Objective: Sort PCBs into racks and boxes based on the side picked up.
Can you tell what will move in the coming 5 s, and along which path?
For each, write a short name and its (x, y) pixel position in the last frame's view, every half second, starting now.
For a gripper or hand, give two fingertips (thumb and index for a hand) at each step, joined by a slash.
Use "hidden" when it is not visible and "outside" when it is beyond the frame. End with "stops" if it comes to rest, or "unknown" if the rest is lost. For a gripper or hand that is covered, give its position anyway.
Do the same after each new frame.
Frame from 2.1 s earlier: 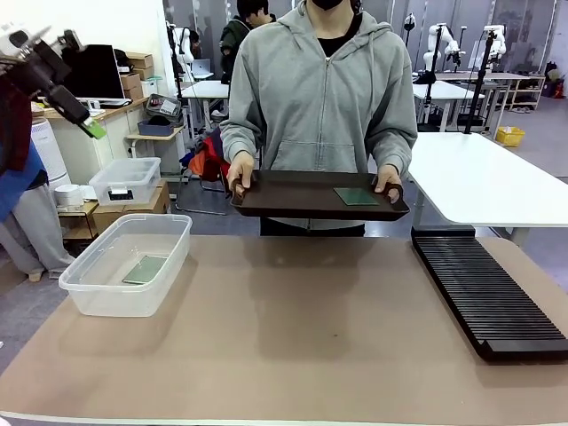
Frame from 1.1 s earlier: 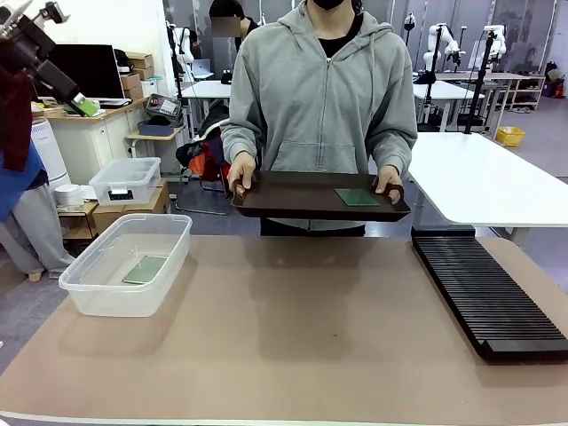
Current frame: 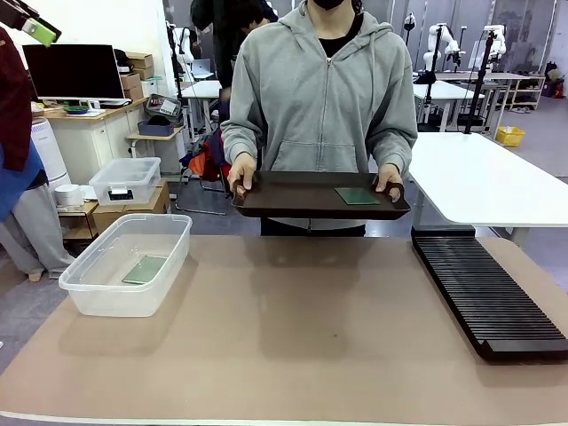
green circuit board: (357, 196) (357, 196) (356, 197) (357, 199) (365, 197) (363, 195) (367, 181) (393, 116) (410, 66) (419, 67) (418, 98)
dark brown tray: (320, 195) (319, 195) (319, 196) (319, 198) (328, 195) (328, 195) (326, 195) (319, 196) (315, 196) (314, 194) (309, 194)
hand on the right: (378, 191)/(393, 200) (378, 191)/(393, 201) (377, 193)/(392, 202) (379, 193)/(393, 204) (358, 175)/(388, 186) (350, 183)/(383, 193) (350, 177)/(382, 186) (377, 118)/(398, 120) (390, 82)/(408, 73) (398, 79)/(414, 75) (401, 101)/(416, 105)
robot's left gripper: (51, 43)/(58, 39) (33, 40)/(41, 35) (28, 34)/(35, 30) (24, 26)/(25, 24) (21, 32)/(23, 28) stops

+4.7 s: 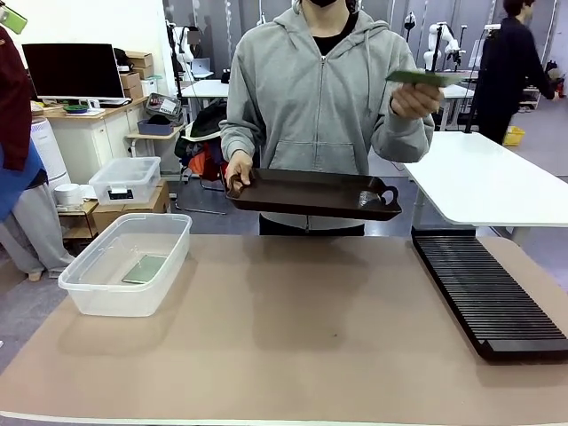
green circuit board: (422, 78) (415, 112) (407, 145) (409, 159) (417, 159) (420, 161) (420, 164) (422, 166) (424, 169) (427, 171) (429, 171)
dark brown tray: (313, 193) (306, 195) (298, 196) (304, 195) (319, 192) (322, 193) (322, 195) (323, 196) (326, 197) stops
hand on the left: (247, 184)/(236, 189) (240, 184)/(229, 189) (233, 185)/(223, 190) (238, 184)/(228, 189) (251, 182)/(241, 188) (254, 183)/(244, 188) (253, 185)/(243, 189) (254, 185)/(244, 190) (256, 186)/(247, 191) stops
hand on the right: (401, 83)/(417, 85) (400, 113)/(415, 118) (400, 142)/(413, 151) (405, 154)/(417, 165) (414, 154)/(424, 166) (417, 156)/(426, 167) (418, 158)/(426, 168) (418, 160)/(427, 170) (421, 163)/(429, 171) (423, 164)/(430, 172) (425, 164)/(431, 172)
robot's right gripper: outside outside outside outside outside outside outside outside outside (562, 91)/outside (527, 139)/(535, 98)

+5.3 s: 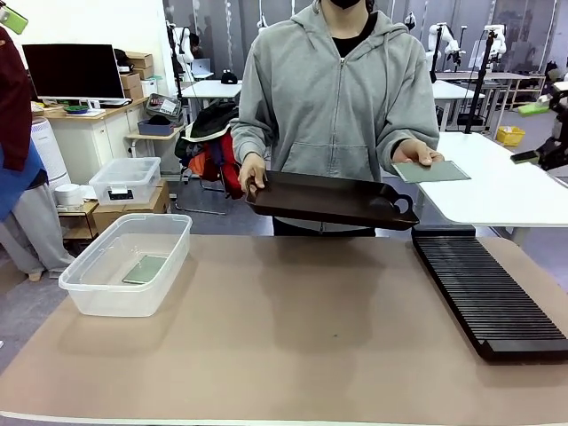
green circuit board: (430, 171) (432, 172) (433, 172) (433, 173) (432, 173) (433, 174) (434, 173) (437, 170) (441, 166) stops
dark brown tray: (331, 200) (330, 200) (330, 201) (329, 201) (327, 202) (325, 203) (324, 204) (322, 205) (320, 205) stops
robot's right gripper: (512, 159)/(518, 116) (494, 180)/(498, 136) (494, 178)/(499, 135) (473, 185)/(479, 142) (457, 182)/(464, 140) (446, 184)/(456, 142) (444, 171)/(447, 160) (445, 170)/(448, 160) (448, 168)/(449, 167) stops

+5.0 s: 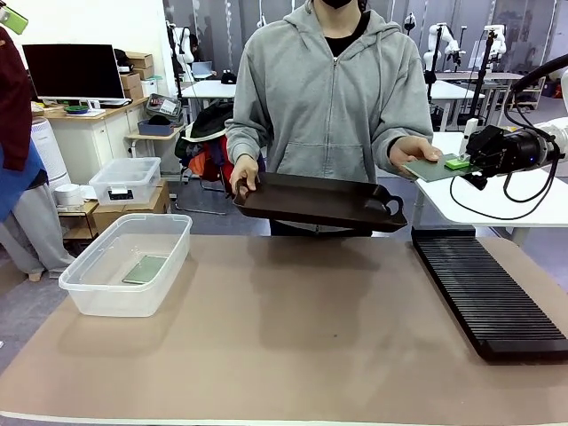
green circuit board: (441, 167) (441, 167) (441, 167) (441, 167) (452, 161) (456, 160) (461, 160) (485, 159) (513, 174) (517, 183) (505, 214)
dark brown tray: (319, 201) (311, 201) (304, 200) (301, 198) (297, 203) (305, 203) (307, 198) (309, 196) (313, 198) stops
hand on the left: (252, 189)/(242, 194) (245, 190)/(234, 195) (237, 191)/(227, 196) (233, 189)/(223, 194) (231, 191)/(221, 196) (238, 192)/(228, 196) (243, 188)/(233, 193) (245, 188)/(234, 193) (249, 189)/(239, 194) stops
hand on the right: (436, 160)/(431, 169) (435, 154)/(428, 174) (428, 150)/(422, 183) (410, 162)/(420, 185) (426, 175)/(424, 192) (410, 180)/(410, 199) (377, 186)/(383, 207) (380, 186)/(383, 205) (385, 189)/(387, 207) stops
robot's right gripper: (449, 168)/(449, 167) (449, 168)/(449, 167) (449, 168)/(449, 167) (449, 168)/(449, 167) (464, 159)/(464, 158) (464, 161)/(465, 160) (465, 161)/(465, 160) (491, 161)/(492, 160) (525, 182)/(525, 181) (526, 181)/(527, 181) (508, 217)/(508, 217)

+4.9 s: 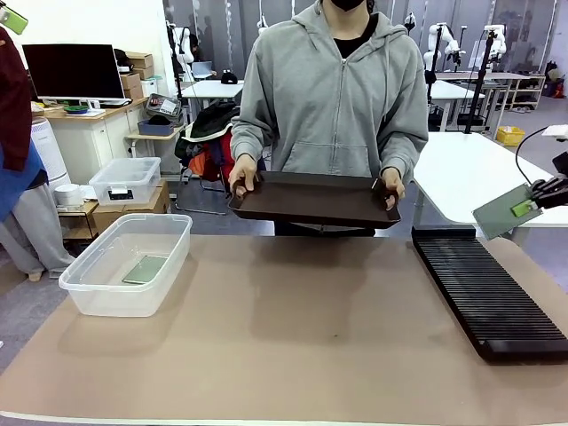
green circuit board: (508, 211) (493, 222) (484, 222) (484, 222) (487, 225) (488, 227) (488, 233) (489, 245) (485, 256) (482, 260) (483, 265)
robot's right gripper: (512, 214)/(512, 214) (497, 226)/(498, 226) (492, 225)/(492, 225) (486, 223)/(487, 223) (491, 226)/(491, 227) (493, 228)/(494, 229) (493, 235)/(493, 236) (495, 248)/(495, 249) (491, 258)/(491, 259) (487, 262)/(487, 262) (487, 267)/(488, 268)

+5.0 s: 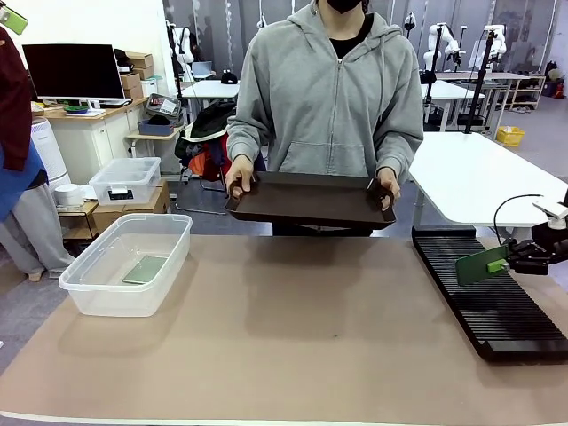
robot's right gripper: (487, 267)/(488, 268) (484, 269)/(484, 269) (483, 271)/(483, 272) (483, 274)/(484, 275) (483, 274)/(484, 275) (482, 271)/(489, 279) (483, 264)/(500, 281) (490, 244)/(509, 263) (495, 227)/(515, 246) (493, 232)/(513, 251) (493, 232)/(513, 251)

